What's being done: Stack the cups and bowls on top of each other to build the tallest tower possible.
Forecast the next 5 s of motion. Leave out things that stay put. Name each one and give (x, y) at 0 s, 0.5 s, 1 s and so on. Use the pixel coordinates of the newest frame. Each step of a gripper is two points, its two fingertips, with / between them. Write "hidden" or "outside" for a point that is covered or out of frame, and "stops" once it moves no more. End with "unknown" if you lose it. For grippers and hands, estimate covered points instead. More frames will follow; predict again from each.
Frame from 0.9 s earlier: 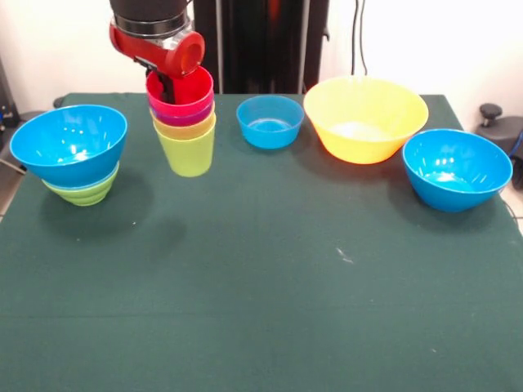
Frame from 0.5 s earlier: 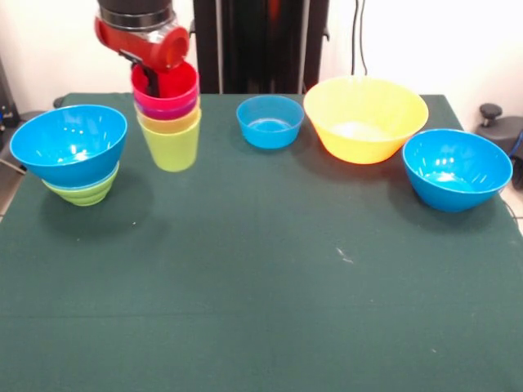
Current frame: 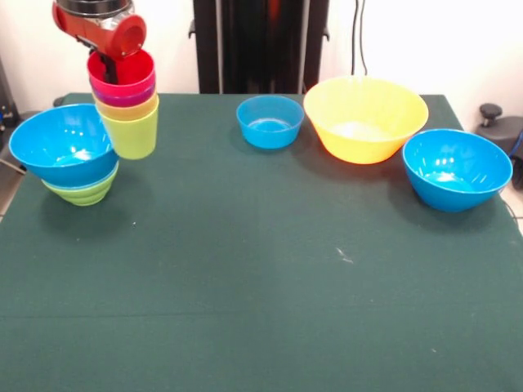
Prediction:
stack of colorful cups: (127, 104) (126, 98) (127, 92) (130, 82) (119, 78) (105, 77) (92, 76) (84, 78) (82, 84) (81, 90) (81, 94)
large blue bowl: (69, 145) (69, 144) (69, 144) (69, 144) (69, 144) (69, 144) (69, 144) (69, 144) (70, 143) (78, 140) (82, 137)
gripper: (112, 96)/(110, 95) (106, 94)/(104, 93) (111, 87)/(110, 86) (115, 77)/(113, 76) (105, 72)/(103, 71) (92, 71)/(90, 70) (78, 70)/(76, 69) (71, 72)/(69, 71) (70, 79)/(68, 78) (69, 84)/(67, 83) (68, 86)/(67, 85)

